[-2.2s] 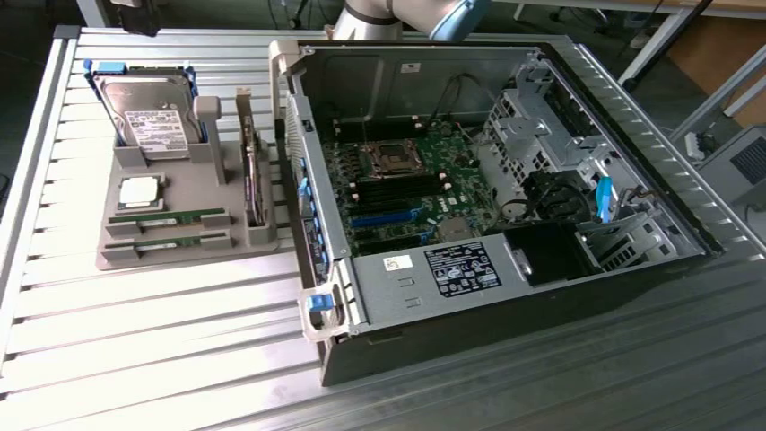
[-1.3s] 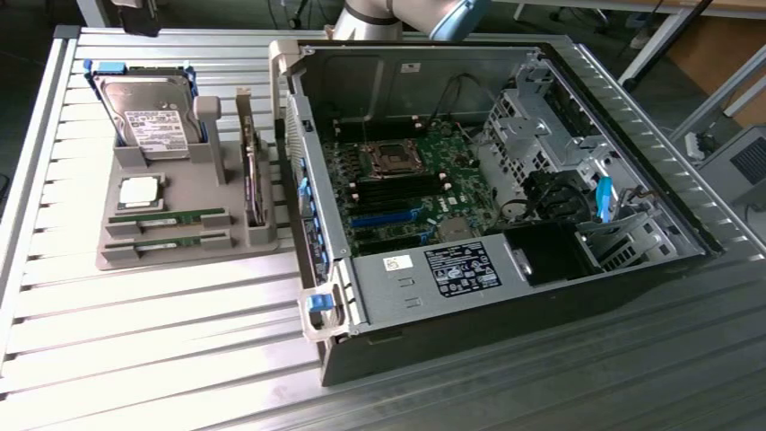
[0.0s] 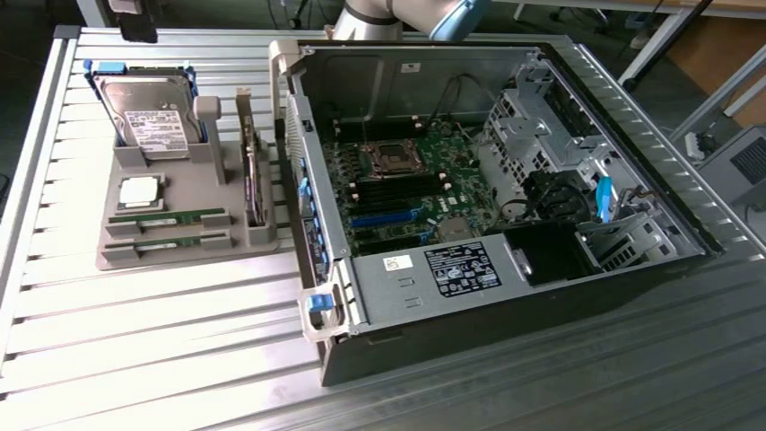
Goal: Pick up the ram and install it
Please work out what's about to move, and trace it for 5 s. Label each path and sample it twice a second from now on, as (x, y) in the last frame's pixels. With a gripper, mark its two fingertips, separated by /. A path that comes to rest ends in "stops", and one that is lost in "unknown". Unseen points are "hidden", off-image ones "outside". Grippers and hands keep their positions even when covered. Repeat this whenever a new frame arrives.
gripper: (150, 24)/(146, 38) (150, 27)/(146, 41) (152, 33)/(147, 46) (153, 37)/(148, 51) (153, 41)/(149, 54) (154, 43)/(150, 57) (155, 45)/(151, 58) (155, 47)/(151, 61) (157, 51)/(153, 65) (158, 55)/(154, 69) (159, 57)/(155, 71)

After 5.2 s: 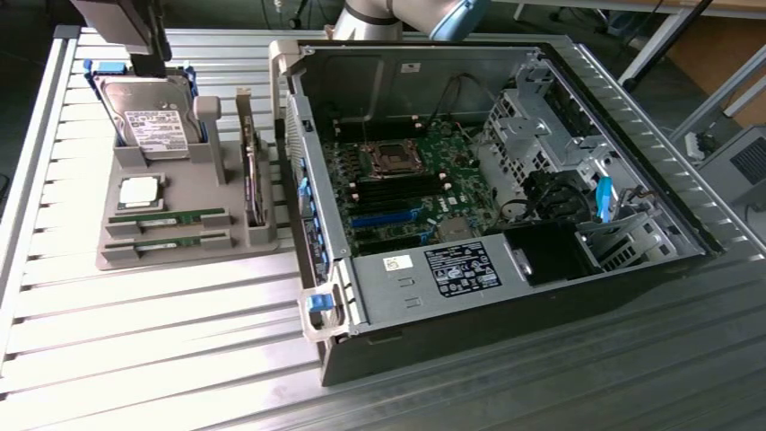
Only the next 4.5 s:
gripper: (159, 60)/(155, 73) (160, 62)/(156, 76) (162, 69)/(158, 82) (162, 70)/(159, 84) (163, 71)/(159, 85) (164, 76)/(161, 90) (165, 77)/(161, 91) (165, 79)/(161, 93) stops

